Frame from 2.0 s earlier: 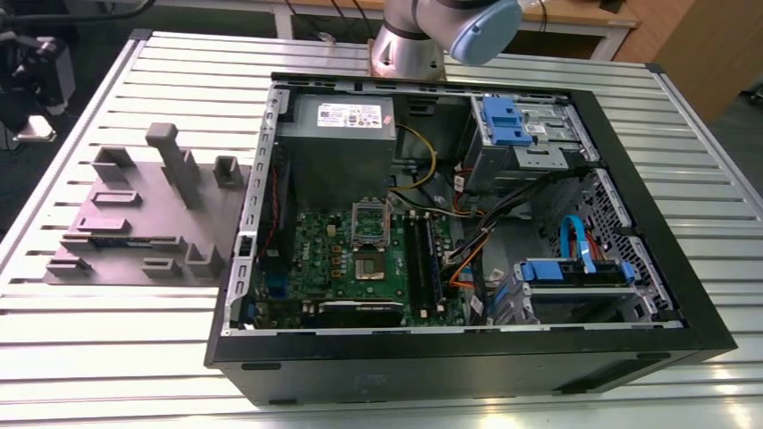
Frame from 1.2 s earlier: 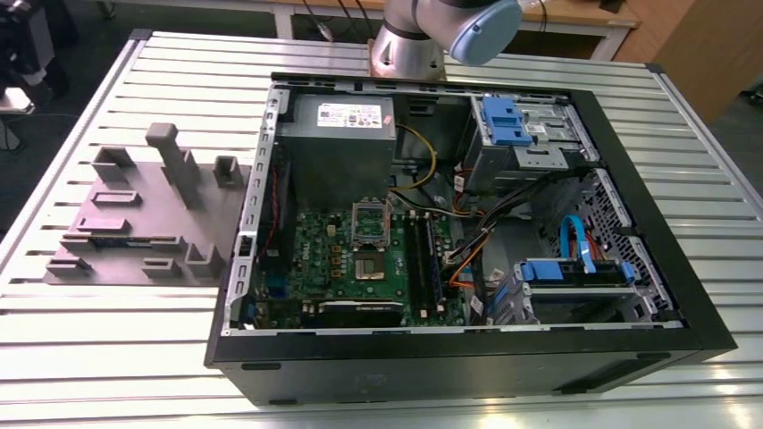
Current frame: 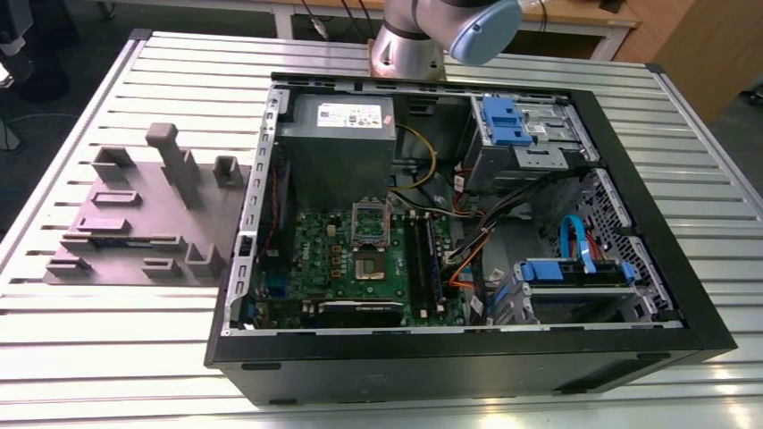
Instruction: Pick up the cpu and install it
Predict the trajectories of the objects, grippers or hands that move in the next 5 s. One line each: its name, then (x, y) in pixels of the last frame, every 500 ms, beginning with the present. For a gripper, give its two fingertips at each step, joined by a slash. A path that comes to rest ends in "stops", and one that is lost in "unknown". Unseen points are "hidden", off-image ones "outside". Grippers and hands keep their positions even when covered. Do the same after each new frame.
silver CPU chip: (0, 75) (3, 75) (5, 75) (8, 75) (10, 75) (13, 75) (15, 75) (17, 75) (21, 76) stops
gripper: (22, 82)/outside (23, 82)/outside (27, 82)/outside (33, 82)/outside (37, 82)/outside (41, 82)/outside (45, 82)/(1, 81) (48, 82)/(5, 81) (51, 83)/(8, 81) (55, 83)/(12, 81) (57, 83)/(15, 81)

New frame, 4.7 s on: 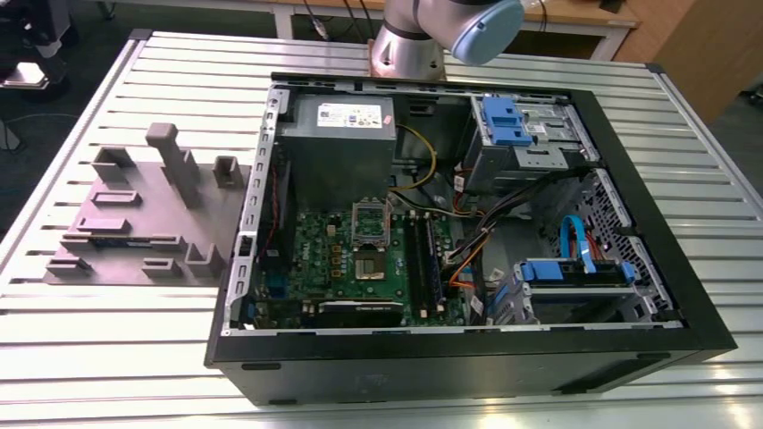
silver CPU chip: (26, 76) (28, 76) (30, 76) (32, 76) (34, 76) (36, 76) (43, 77) (50, 77) (58, 78) (65, 79) (75, 79)
gripper: (56, 83)/(13, 81) (59, 83)/(15, 81) (60, 83)/(18, 81) (63, 83)/(20, 81) (64, 83)/(22, 81) (67, 83)/(24, 81) (70, 83)/(27, 82) (75, 83)/(32, 82) (84, 84)/(42, 82) (95, 84)/(52, 82) (105, 84)/(63, 83)

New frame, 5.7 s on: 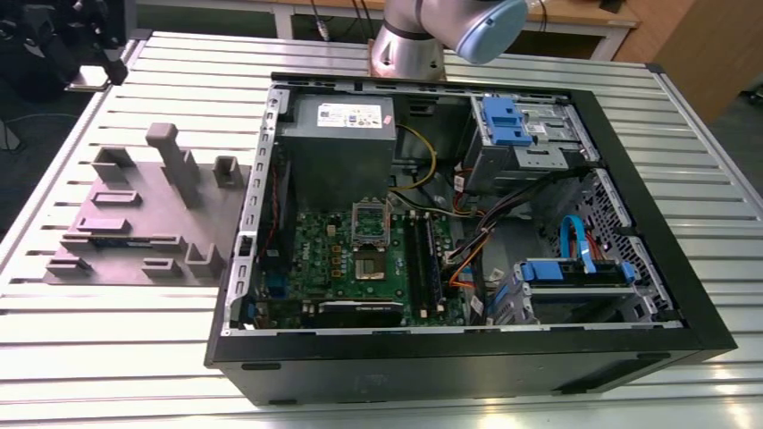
silver CPU chip: (88, 79) (97, 79) (107, 79) (116, 79) (125, 80) (134, 80) (144, 81) (152, 81) (160, 82) (168, 82) (176, 82)
gripper: (117, 85)/(75, 83) (126, 85)/(84, 83) (135, 85)/(93, 83) (144, 85)/(102, 84) (152, 86)/(110, 84) (161, 86)/(119, 84) (169, 86)/(128, 85) (178, 86)/(137, 85) (185, 87)/(145, 85) (193, 87)/(152, 85) (201, 87)/(160, 86)

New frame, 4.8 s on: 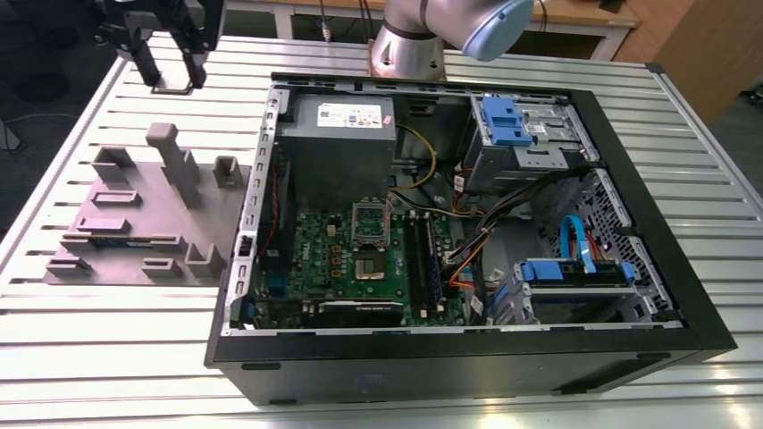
silver CPU chip: (173, 82) (181, 83) (189, 83) (198, 83) (206, 84) (216, 85) (225, 85) (230, 85) stops
gripper: (197, 87)/(157, 85) (205, 87)/(165, 86) (213, 88)/(173, 86) (222, 88)/(182, 86) (231, 88)/(190, 86) (239, 88)/(199, 87) (249, 89)/(209, 87) (255, 89)/(215, 87) stops

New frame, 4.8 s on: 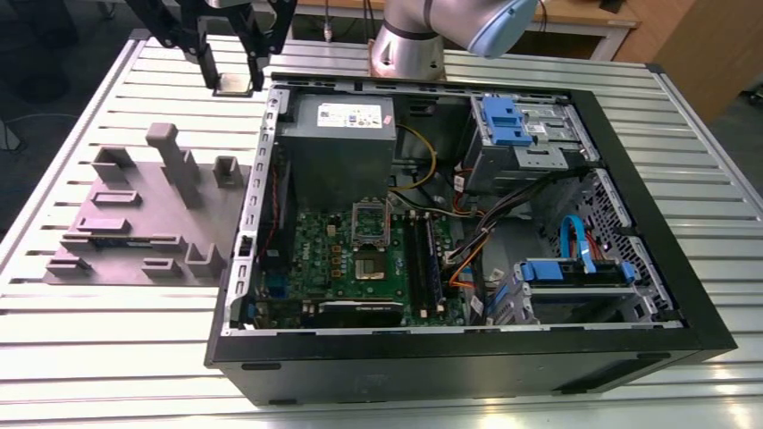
silver CPU chip: (234, 85) (233, 86) (232, 90) (231, 94) (239, 94) (247, 95) (255, 95) (259, 95) (263, 95) (273, 96) (288, 96)
gripper: (256, 89)/(217, 87) (256, 90)/(217, 88) (255, 96)/(214, 95) (255, 99)/(214, 97) (267, 99)/(226, 97) (280, 99)/(240, 98) (282, 99)/(242, 98) (282, 99)/(242, 98) (284, 99)/(244, 98) (295, 100)/(255, 98) (311, 100)/(271, 99)

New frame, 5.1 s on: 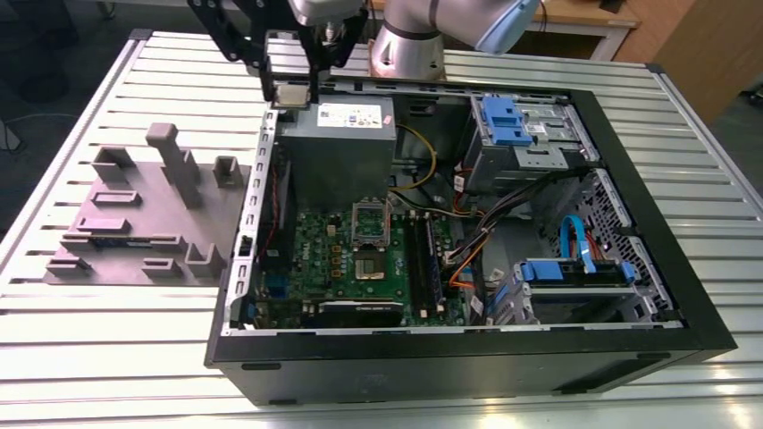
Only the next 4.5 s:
silver CPU chip: (291, 97) (305, 97) (316, 97) (328, 98) (340, 99) (355, 99) (371, 100) (387, 100) (399, 101) (403, 101)
gripper: (314, 100)/(274, 99) (327, 101)/(288, 99) (337, 101)/(298, 100) (349, 101)/(310, 100) (360, 102)/(322, 100) (375, 102)/(337, 101) (391, 103)/(353, 101) (407, 103)/(369, 102) (419, 103)/(381, 102) (421, 104)/(383, 102)

